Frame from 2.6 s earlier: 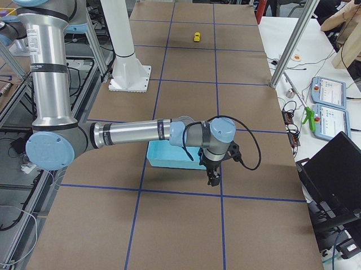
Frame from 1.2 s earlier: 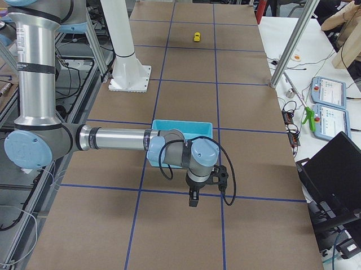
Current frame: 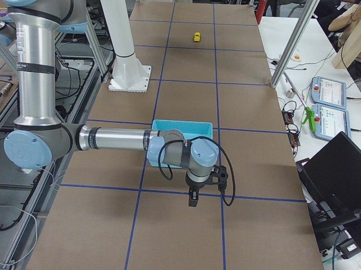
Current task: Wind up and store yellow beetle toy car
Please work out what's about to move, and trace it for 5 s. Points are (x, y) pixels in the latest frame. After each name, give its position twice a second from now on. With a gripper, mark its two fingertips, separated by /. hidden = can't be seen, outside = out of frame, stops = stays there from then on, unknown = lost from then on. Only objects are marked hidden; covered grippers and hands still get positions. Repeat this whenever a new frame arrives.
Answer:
robot's left gripper: outside (202, 1)/(193, 4) (200, 8)/(189, 10) (200, 14)/(188, 14) (201, 18)/(190, 18) (201, 20)/(190, 20) (203, 24)/(192, 24) (203, 28)/(193, 27) (205, 32)/(194, 32) stops

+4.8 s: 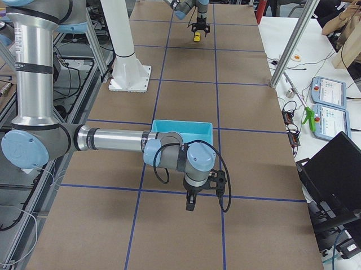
robot's left gripper: (205, 34)/(195, 34) (205, 36)/(195, 35) (203, 36)/(193, 35) (203, 36)/(193, 35) (203, 36)/(193, 35) (202, 37)/(194, 35) (201, 37)/(194, 35) (198, 35)/(193, 34) (197, 35)/(192, 34) (196, 37)/(191, 36) (198, 39)/(192, 38)

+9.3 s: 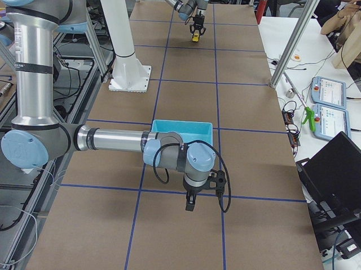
yellow beetle toy car: (196, 37) (196, 36) (196, 35) (196, 36) (195, 40) (192, 51) (191, 56) (190, 60) (189, 63) stops
robot's left gripper: (198, 37)/(193, 36) (198, 37)/(193, 35) (198, 36)/(193, 34) (199, 35)/(193, 33) (202, 33)/(192, 31) (202, 32)/(193, 30) (203, 31)/(193, 29) (204, 29)/(194, 28) (205, 27)/(195, 26) (208, 21)/(198, 21) (211, 13)/(202, 14)

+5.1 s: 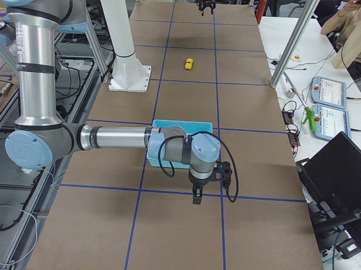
robot's left gripper: (212, 11)/(203, 13) (214, 4)/(206, 7) outside/(206, 2) outside outside outside stops
robot's right gripper: (198, 178)/(197, 199) (216, 147)/(222, 164) (225, 115)/(236, 127) (221, 101)/(233, 109) (215, 84)/(228, 90) (207, 71)/(220, 75) (199, 69)/(212, 71) (189, 60)/(202, 61) (185, 54)/(197, 55) (182, 57)/(194, 57) (181, 60)/(192, 61)

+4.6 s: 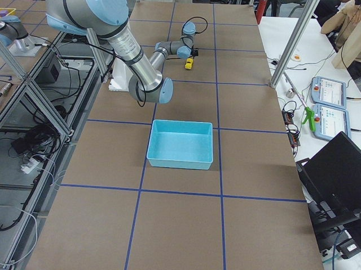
robot's right gripper: (181, 57)/(193, 58) (181, 60)/(192, 61) (182, 61)/(193, 62) (181, 63)/(192, 64) (179, 64)/(190, 65) (181, 63)/(188, 64) (187, 60)/(194, 60) (205, 68)/(212, 69) (214, 80)/(222, 83) (213, 101)/(221, 105) (205, 121)/(212, 127)

